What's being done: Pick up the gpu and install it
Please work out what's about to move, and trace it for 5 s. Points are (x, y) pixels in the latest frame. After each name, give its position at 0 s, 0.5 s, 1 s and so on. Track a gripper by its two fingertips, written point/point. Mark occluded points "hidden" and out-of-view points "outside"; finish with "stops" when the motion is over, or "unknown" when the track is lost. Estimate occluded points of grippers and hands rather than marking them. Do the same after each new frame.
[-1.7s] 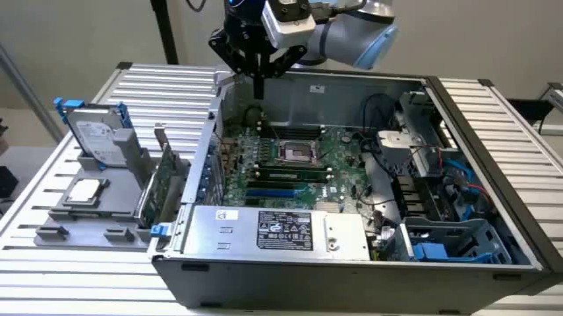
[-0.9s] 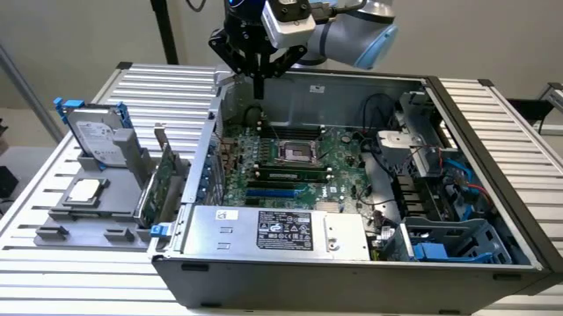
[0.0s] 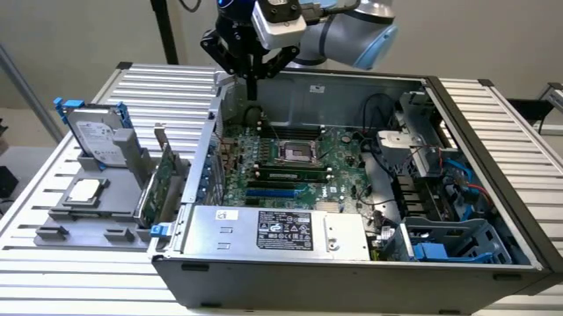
gripper: (254, 97)/(254, 97) (239, 100)/(239, 100) (224, 102)/(223, 101) (208, 103)/(207, 103) (192, 105)/(191, 105) (176, 107)/(175, 107) (160, 109)/(159, 109) (144, 111)/(143, 111) (135, 116)/(134, 116) (131, 119)/(131, 119) (131, 119)/(131, 119)

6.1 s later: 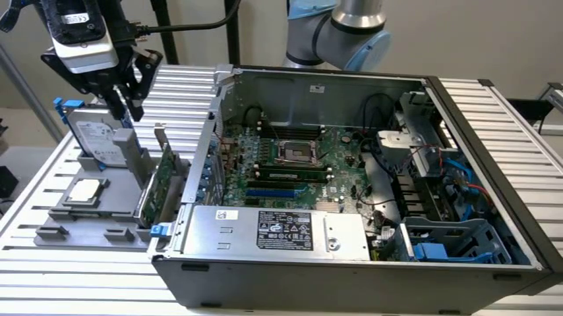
gripper: (138, 120)/(124, 119) (143, 119)/(118, 118) (145, 123)/(118, 121) (146, 129)/(120, 127) (148, 134)/(121, 132) (150, 138)/(124, 137) (151, 142)/(125, 142) (152, 147)/(126, 146) (153, 152)/(127, 151) (153, 157)/(128, 156) (154, 163)/(129, 162)

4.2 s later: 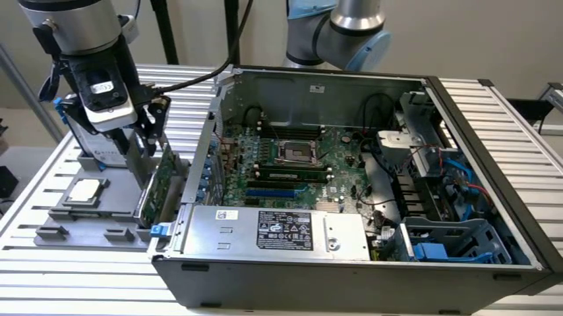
gripper: (153, 154)/(128, 153) (154, 159)/(129, 158) (154, 165)/(129, 165) (156, 170)/(132, 170) (158, 174)/(134, 173) (159, 177)/(136, 177) (161, 179)/(138, 178) (160, 180)/(138, 180) (160, 183)/(138, 182) stops

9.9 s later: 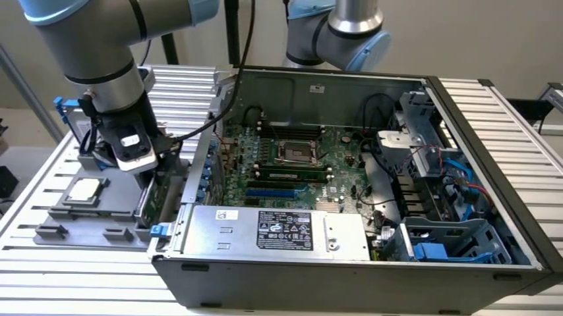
green graphics card: (157, 185) (153, 180) (149, 172) (146, 163) (149, 153) (152, 144) (155, 134) (157, 124) (171, 119) (184, 114) (197, 109)
gripper: (161, 184)/(152, 183) (159, 176)/(149, 176) (155, 167)/(145, 167) (152, 158)/(141, 158) (150, 148)/(139, 148) (149, 137)/(138, 137) (154, 125)/(142, 125) (163, 113)/(151, 113) (176, 100)/(163, 99) (190, 90)/(177, 89) (206, 89)/(193, 88)

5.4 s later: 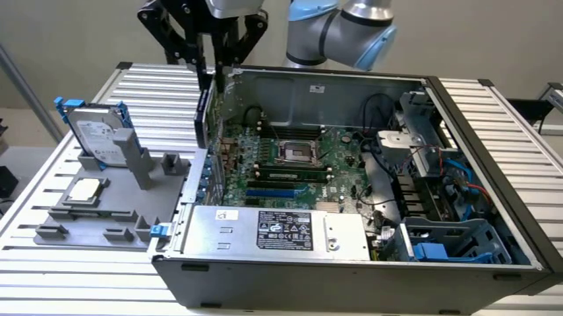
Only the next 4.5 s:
green graphics card: (208, 105) (225, 107) (243, 109) (262, 113) (280, 117) (295, 121) (306, 124) (318, 127) (326, 131) (329, 133)
gripper: (220, 89)/(207, 89) (237, 90)/(224, 89) (254, 93)/(241, 92) (271, 96)/(258, 95) (288, 100)/(275, 99) (301, 104)/(289, 103) (312, 108)/(299, 107) (323, 112)/(311, 111) (335, 116)/(323, 115) (335, 116)/(323, 115)

